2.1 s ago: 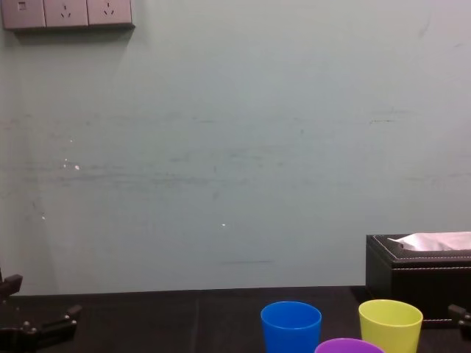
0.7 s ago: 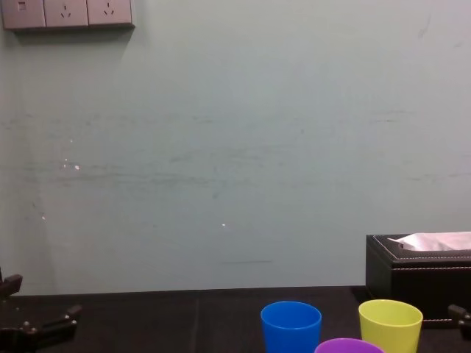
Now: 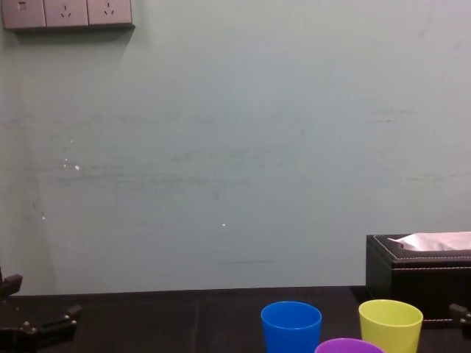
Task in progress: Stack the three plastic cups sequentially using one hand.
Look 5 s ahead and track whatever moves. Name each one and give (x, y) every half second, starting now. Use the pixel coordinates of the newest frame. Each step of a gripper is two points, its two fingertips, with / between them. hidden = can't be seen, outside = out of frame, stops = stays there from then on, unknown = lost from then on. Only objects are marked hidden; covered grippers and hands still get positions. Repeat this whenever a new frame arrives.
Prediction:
right gripper: (453, 311)/(470, 296) (460, 341)/(470, 324) outside (410, 352)/(460, 344) (390, 352)/(445, 344) (375, 352)/(432, 343) (359, 352)/(415, 347) (354, 352)/(410, 345) (353, 352)/(408, 341) (356, 352)/(405, 340) (359, 350)/(403, 337)

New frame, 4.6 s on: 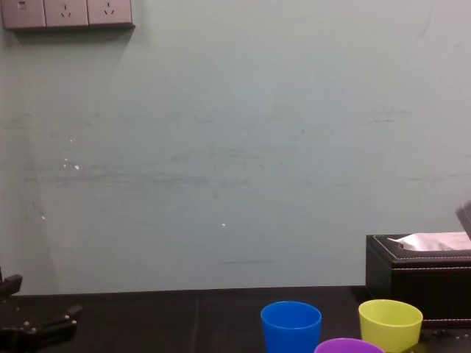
yellow plastic cup: (390, 334) (390, 330) (390, 327) (389, 317) (371, 268) (336, 240) (312, 245) (299, 260) (294, 266) (289, 273) (288, 278)
right gripper: (356, 352)/(405, 340) (359, 349)/(403, 336) (362, 346)/(401, 332) (364, 333)/(398, 320) (346, 277)/(381, 267) (310, 247)/(346, 238) (286, 252)/(322, 242) (274, 267)/(310, 256) (270, 275)/(305, 263) (266, 282)/(300, 269) (264, 288)/(300, 275)

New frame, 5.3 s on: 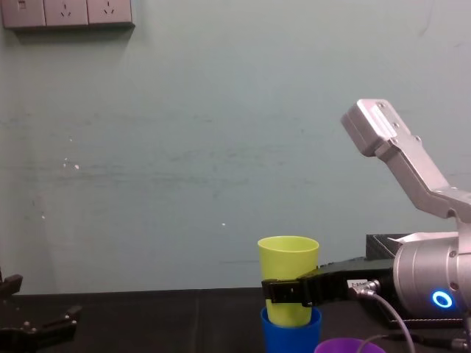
yellow plastic cup: (288, 279) (288, 282) (291, 328) stops
right gripper: (264, 289)/(300, 277) (264, 291)/(300, 279) (258, 293)/(311, 274) (263, 286)/(316, 267) (287, 288)/(343, 270) (324, 313)/(384, 296) (355, 352)/(417, 337) outside outside outside outside

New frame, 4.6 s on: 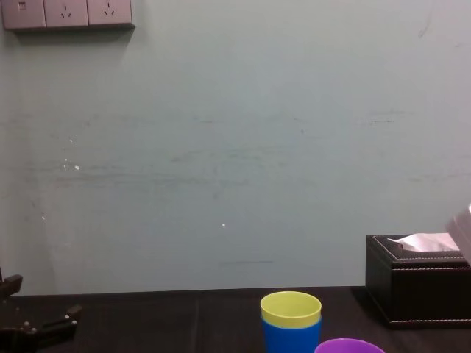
purple plastic cup: (349, 348) (349, 348) (349, 348) (350, 346) (351, 343) (341, 316) (323, 273) (305, 256) (294, 254) (288, 258) (289, 265)
right gripper: outside outside outside outside outside outside (290, 278)/(331, 265) (276, 270)/(315, 258) (266, 268)/(304, 257) (261, 271)/(299, 261) (263, 278)/(300, 267)

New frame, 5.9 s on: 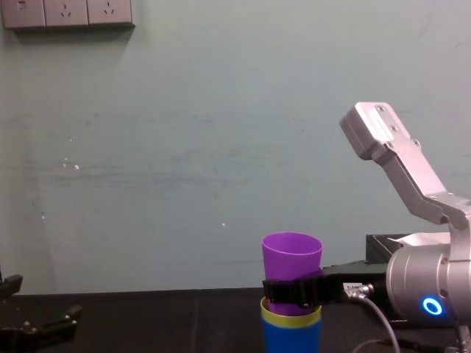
purple plastic cup: (291, 277) (291, 299) (291, 322) stops
right gripper: (266, 290)/(303, 278) (262, 290)/(309, 275) (259, 290)/(315, 272) (287, 256)/(344, 245) (337, 261)/(398, 252) (373, 308)/(435, 296) (379, 317)/(441, 304) stops

